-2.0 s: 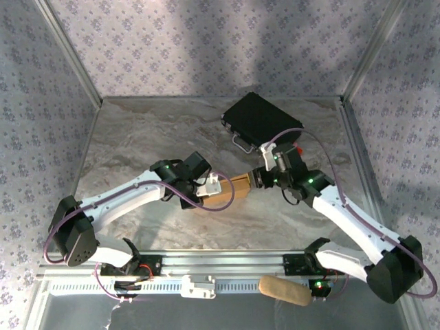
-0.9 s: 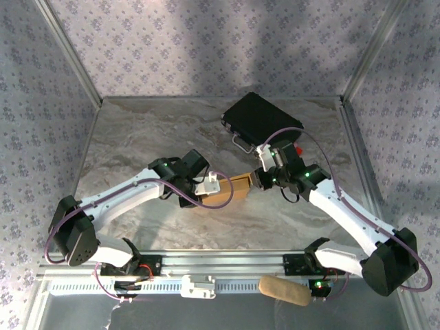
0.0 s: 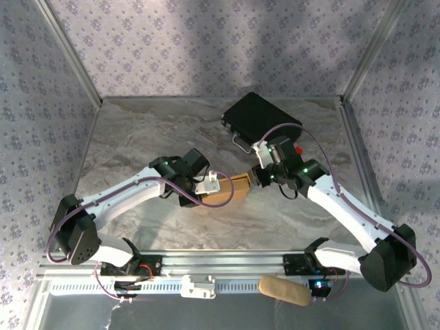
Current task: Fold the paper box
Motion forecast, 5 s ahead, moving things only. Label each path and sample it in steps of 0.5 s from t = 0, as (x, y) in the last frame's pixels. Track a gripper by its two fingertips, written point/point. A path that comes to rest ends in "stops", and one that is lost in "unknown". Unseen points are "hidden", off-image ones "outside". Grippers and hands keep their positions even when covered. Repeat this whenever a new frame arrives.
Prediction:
robot's left gripper: (195, 192)/(197, 201) (194, 190)/(196, 201) (194, 190)/(196, 201) (194, 190)/(196, 201) (195, 190)/(197, 200) (196, 189)/(198, 200) (198, 179)/(204, 193) (176, 172)/(186, 179) (173, 182)/(179, 184) (177, 184)/(180, 186) (182, 186)/(183, 186)
robot's right gripper: (250, 175)/(255, 172) (251, 176)/(254, 175) (250, 177)/(253, 175) (251, 176)/(251, 176) (249, 174)/(249, 174) stops

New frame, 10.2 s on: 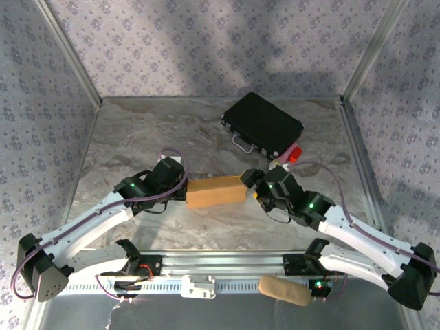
robot's left gripper: (183, 187)/(183, 187) (183, 187)/(183, 187) (177, 192)/(187, 192) (174, 191)/(185, 184) (179, 193)/(186, 182) (180, 194)/(185, 185) (174, 188)/(177, 180) (181, 187)/(184, 182) (181, 190)/(184, 186) (182, 194)/(184, 190) (182, 195)/(184, 190)
robot's right gripper: (243, 178)/(254, 193) (244, 172)/(248, 190) (246, 174)/(247, 184) stops

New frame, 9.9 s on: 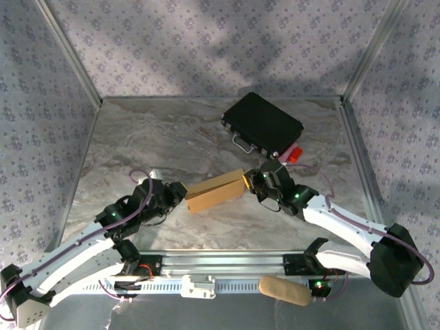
robot's left gripper: (183, 192)/(186, 189) (179, 194)/(182, 191) (184, 194)/(186, 192) (183, 193)/(186, 190) (185, 193)/(188, 190) (182, 196)/(185, 193) (183, 196)/(184, 195) (183, 196)/(183, 196) (183, 195)/(184, 195) (185, 197)/(188, 195) (186, 205)/(195, 201)
robot's right gripper: (245, 177)/(246, 179) (245, 177)/(246, 179) (245, 177)/(246, 179) (245, 176)/(246, 178) (245, 176)/(246, 178) (245, 176)/(245, 178) (244, 176)/(245, 178) (244, 176)/(244, 178) (244, 176)/(244, 177) (247, 177)/(248, 179) (260, 207)/(263, 210)

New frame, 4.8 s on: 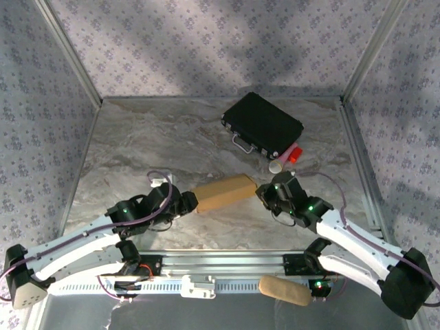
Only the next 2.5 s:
robot's left gripper: (187, 204)/(196, 199) (180, 200)/(188, 195) (136, 189)/(154, 173) (110, 188)/(134, 178) (118, 175)/(142, 169) (119, 157)/(143, 153)
robot's right gripper: (256, 192)/(258, 195) (252, 199)/(257, 204) (288, 166)/(309, 181) (302, 172)/(328, 178) (295, 163)/(319, 165) (296, 154)/(320, 156)

